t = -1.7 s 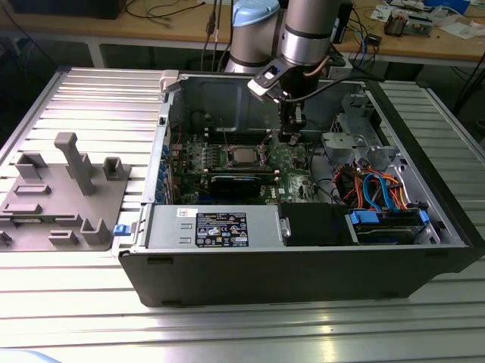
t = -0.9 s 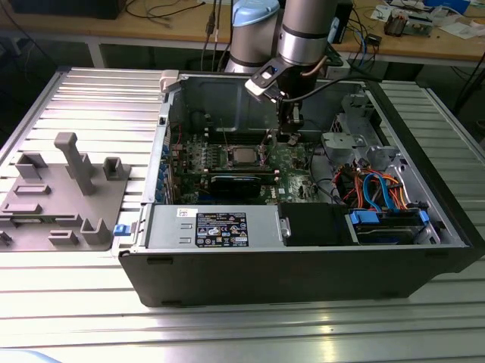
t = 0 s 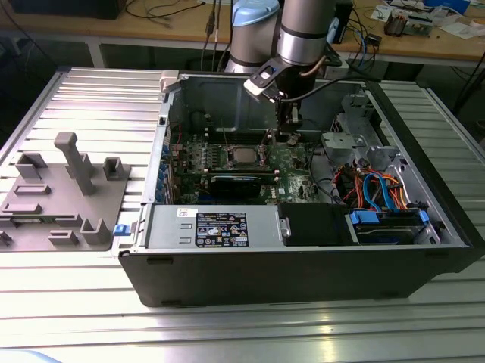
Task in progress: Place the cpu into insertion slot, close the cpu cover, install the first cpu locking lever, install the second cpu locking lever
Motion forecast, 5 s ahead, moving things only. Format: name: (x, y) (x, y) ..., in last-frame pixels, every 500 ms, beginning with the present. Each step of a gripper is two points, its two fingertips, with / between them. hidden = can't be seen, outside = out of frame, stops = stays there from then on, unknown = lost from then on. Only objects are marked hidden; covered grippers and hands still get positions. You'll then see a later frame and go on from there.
metal CPU socket cover: (264, 146) (263, 146) (263, 146) (262, 145) (262, 145) (262, 145) (261, 145) (252, 151) (246, 155) stops
gripper: (281, 141)/(281, 141) (280, 141)/(280, 141) (279, 141)/(279, 141) (277, 141)/(277, 141) (275, 141)/(275, 141) (274, 141)/(274, 141) stops

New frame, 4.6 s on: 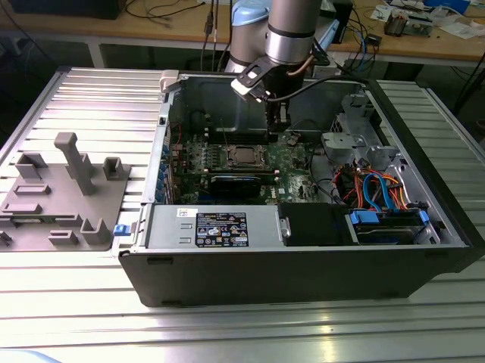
gripper: (271, 141)/(271, 141) (271, 141)/(271, 141) (269, 142)/(269, 142) (268, 142)/(268, 142) (268, 142)/(268, 142) (267, 142)/(267, 142) (265, 143)/(265, 143) (261, 144)/(261, 144) stops

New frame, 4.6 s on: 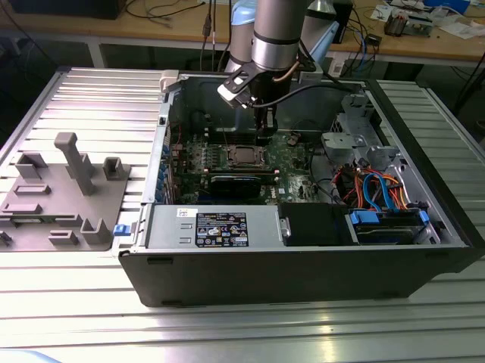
gripper: (260, 145)/(260, 145) (260, 145)/(260, 145) (257, 146)/(257, 146) (250, 150)/(250, 150) (246, 153)/(246, 153) (240, 154)/(240, 154) (236, 156)/(236, 155) stops

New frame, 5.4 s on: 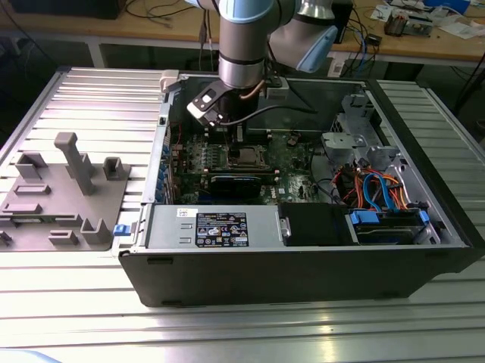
gripper: (234, 155)/(234, 155) (235, 155)/(235, 154) (243, 155)/(243, 155) (244, 155)/(244, 155) (244, 155)/(244, 155) (244, 154)/(244, 154) (244, 152)/(244, 151) (245, 148)/(245, 148) (245, 145)/(245, 144) (246, 141)/(246, 141) (246, 138)/(246, 138)

